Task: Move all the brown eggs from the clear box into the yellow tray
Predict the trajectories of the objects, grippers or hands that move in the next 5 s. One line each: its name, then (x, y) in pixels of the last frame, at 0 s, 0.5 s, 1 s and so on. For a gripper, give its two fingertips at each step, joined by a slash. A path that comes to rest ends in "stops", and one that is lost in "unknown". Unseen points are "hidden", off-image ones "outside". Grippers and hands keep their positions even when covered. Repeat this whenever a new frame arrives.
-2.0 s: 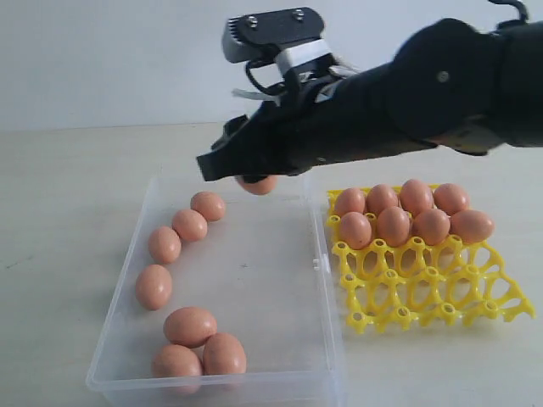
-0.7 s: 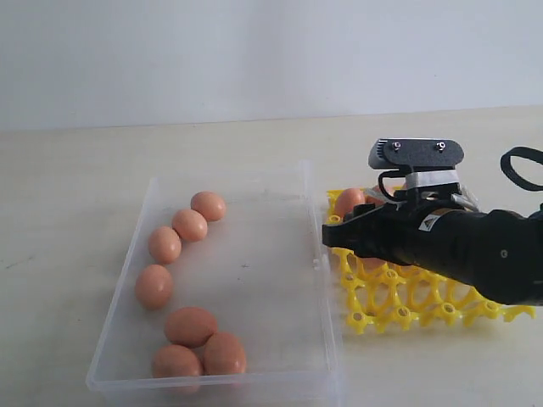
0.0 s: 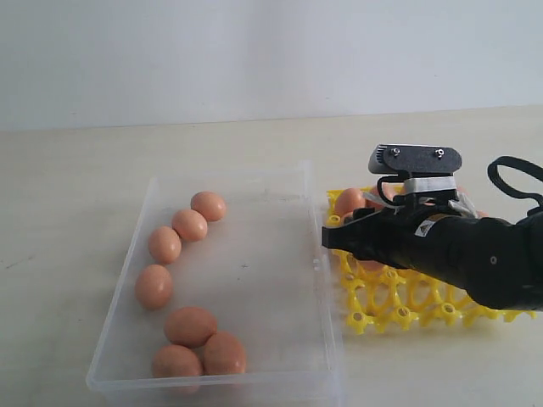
brown egg: (189, 226) (189, 226) (189, 226) (189, 226) (189, 226) (190, 227) (190, 228) (187, 230) (185, 195) (244, 197) (345, 223)
brown egg: (165, 245) (165, 245) (165, 245) (165, 245) (165, 245) (170, 250) (176, 254) (204, 255) (208, 255) (208, 246) (206, 232)
robot's right gripper: (345, 228)/(381, 228) (344, 223)/(383, 222) (298, 232)/(300, 232) (207, 223)/(221, 217) (164, 224)/(196, 213) (158, 214)/(194, 192) (158, 224)/(192, 201) (166, 245)/(198, 223) (167, 234)/(194, 217) (197, 169)/(229, 151) (384, 204)/(424, 199)

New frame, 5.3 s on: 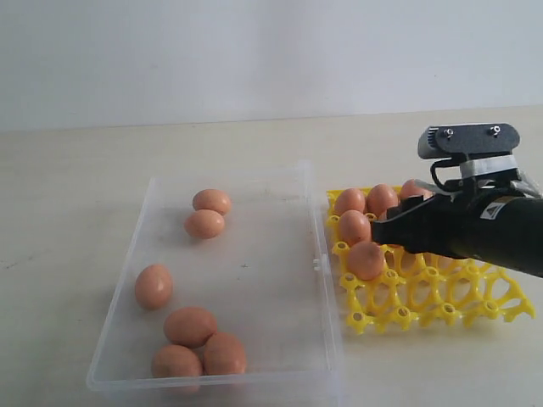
brown egg: (405, 239) (405, 247) (406, 253) (406, 258) stops
brown egg: (204, 224) (188, 244) (178, 260) (176, 260) (176, 260) (176, 260) (177, 261) (176, 263) (171, 266) (163, 274) (215, 236)
brown egg: (154, 287) (154, 287) (154, 288) (154, 288) (154, 288) (154, 288) (154, 288) (153, 291) (151, 296) (143, 313) (142, 311)
robot's right gripper: (388, 218)/(427, 213) (377, 215)/(414, 211) (373, 227)/(409, 221) (366, 232)/(415, 224) (353, 177)/(354, 177) (200, 190)/(225, 179) (135, 241)/(168, 216) (152, 262)/(182, 237) (146, 267)/(178, 243) (140, 289)/(171, 264) (159, 257)/(186, 233)

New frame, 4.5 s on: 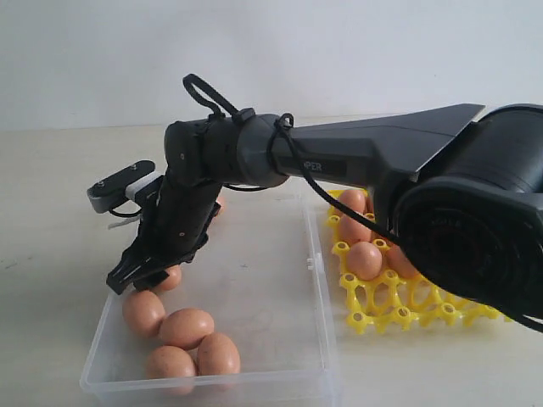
brown egg: (206, 203) (205, 203) (205, 203) (205, 203) (205, 203) (205, 203) (205, 203) (205, 203) (205, 203) (205, 203) (221, 205)
brown egg: (163, 274) (215, 236) (378, 233) (431, 229) (441, 238) (447, 249) (446, 256) (446, 256) (446, 256) (446, 256) (451, 255)
brown egg: (143, 313) (142, 311) (141, 311) (141, 310) (141, 310) (141, 310) (141, 310) (141, 310) (141, 310) (141, 310) (169, 314)
brown egg: (187, 328) (182, 319) (179, 314) (178, 314) (178, 314) (178, 314) (178, 314) (178, 314) (178, 314) (178, 314) (208, 317)
brown egg: (171, 369) (171, 369) (171, 369) (171, 369) (171, 369) (171, 369) (171, 369) (171, 369) (171, 369) (171, 369) (196, 373)
brown egg: (218, 358) (218, 358) (218, 358) (218, 358) (218, 358) (218, 358) (218, 358) (218, 358) (218, 358) (218, 358) (244, 361)
clear plastic box: (216, 291) (216, 291) (216, 291) (216, 291) (216, 291) (216, 291) (216, 291) (216, 291) (216, 291) (216, 291) (241, 293)
robot's right gripper: (140, 289)/(171, 264) (159, 257)/(186, 233) (351, 210)/(386, 198) (405, 215)/(443, 211) (420, 226)/(459, 223) (419, 235)/(457, 234) (415, 231)/(461, 231) (405, 205)/(446, 206) (206, 211)/(245, 197) (217, 298)/(248, 279) (264, 297)/(293, 281)

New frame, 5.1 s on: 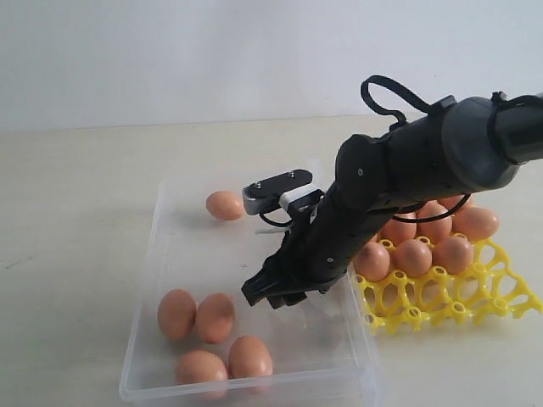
brown egg: (176, 315) (199, 309) (174, 319) (169, 322) (169, 322) (168, 322) (166, 332) (166, 331) (166, 328) (165, 330) (165, 337)
brown egg: (216, 318) (246, 319) (216, 311) (210, 311) (210, 312) (209, 313) (212, 315) (215, 315) (217, 315) (211, 315) (213, 315)
brown egg: (202, 374) (214, 362) (195, 371) stops
brown egg: (250, 361) (276, 354) (244, 361) stops
robot's right gripper: (269, 300)/(298, 284) (232, 230)/(265, 216) (188, 271)/(228, 250) (159, 306)/(200, 282) (173, 305)/(213, 280) (177, 303)/(217, 279) (183, 315)/(221, 292) (185, 319)/(224, 296) (185, 304)/(225, 283) (185, 303)/(226, 284) (182, 320)/(224, 302)

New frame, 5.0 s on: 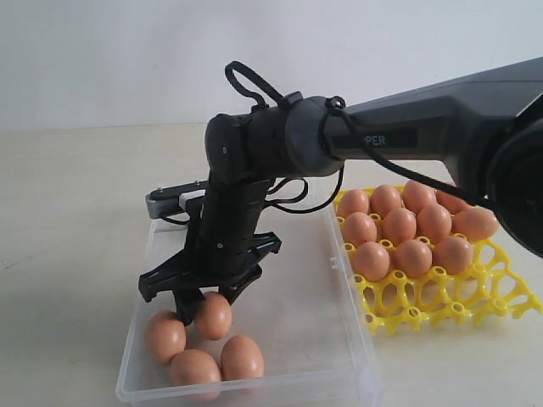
brown egg: (213, 315) (214, 318) (259, 244) (397, 224) (447, 229) (469, 236) (491, 243) (491, 243) (491, 243) (492, 248) (492, 251)
robot's right gripper: (182, 320)/(224, 302) (183, 323)/(218, 308) (201, 213)/(237, 196) (369, 203)/(407, 193) (425, 197)/(465, 190) (468, 201)/(509, 197) (466, 221)/(505, 217) (466, 220)/(506, 219) (466, 219)/(506, 219) (465, 219)/(507, 219) (460, 219)/(511, 221)

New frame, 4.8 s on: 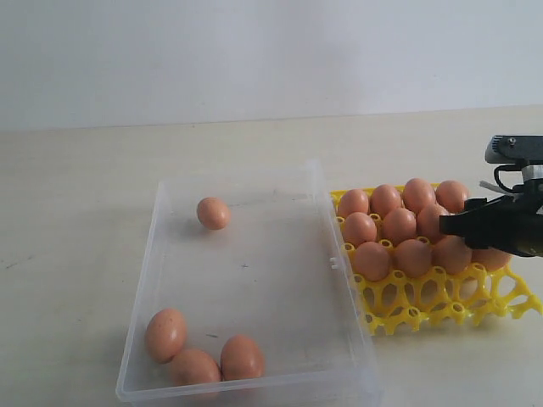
brown egg: (194, 374) (194, 374) (194, 374) (189, 375) (182, 377) stops
brown egg: (242, 360) (242, 360) (242, 360) (242, 362) (241, 365) (242, 343) (245, 298) hidden hidden hidden hidden
robot's right gripper: (460, 220)/(511, 220) (447, 204)/(495, 207) (287, 216)/(328, 208) (196, 337)/(233, 318) (207, 362)/(250, 339) (212, 372)/(250, 351) (216, 341)/(249, 318) (277, 232)/(312, 213) (353, 250)/(392, 237) (360, 245)/(400, 234) (360, 266)/(399, 255)

